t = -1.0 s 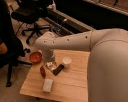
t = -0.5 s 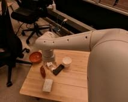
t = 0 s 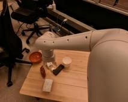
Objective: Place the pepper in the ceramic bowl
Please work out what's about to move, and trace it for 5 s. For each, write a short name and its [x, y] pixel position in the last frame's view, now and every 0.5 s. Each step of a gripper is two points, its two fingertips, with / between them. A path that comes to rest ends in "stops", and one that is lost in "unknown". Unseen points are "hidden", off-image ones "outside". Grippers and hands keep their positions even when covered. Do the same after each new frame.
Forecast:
robot's right gripper: [45, 67]/[58, 65] [45, 67]/[58, 65] [45, 67]/[58, 65] [45, 66]/[57, 65] [36, 68]/[49, 66] [33, 73]/[44, 69] [36, 75]/[46, 69] [39, 75]/[49, 69] [42, 73]/[52, 70] [39, 71]/[49, 67] [38, 73]/[49, 69]

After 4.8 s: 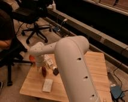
dark red pepper: [44, 71] [44, 71] [43, 72] [43, 72] [43, 68] [43, 63] [39, 58] [36, 54] [34, 51] stops
robot's right gripper: [38, 72]/[49, 69] [38, 73]/[48, 70] [41, 74]/[49, 71] [44, 72]/[46, 72] [43, 72]/[45, 72] [43, 64]/[45, 64] [40, 59]/[41, 59] [36, 55]/[38, 54] [32, 51]/[34, 51] stops

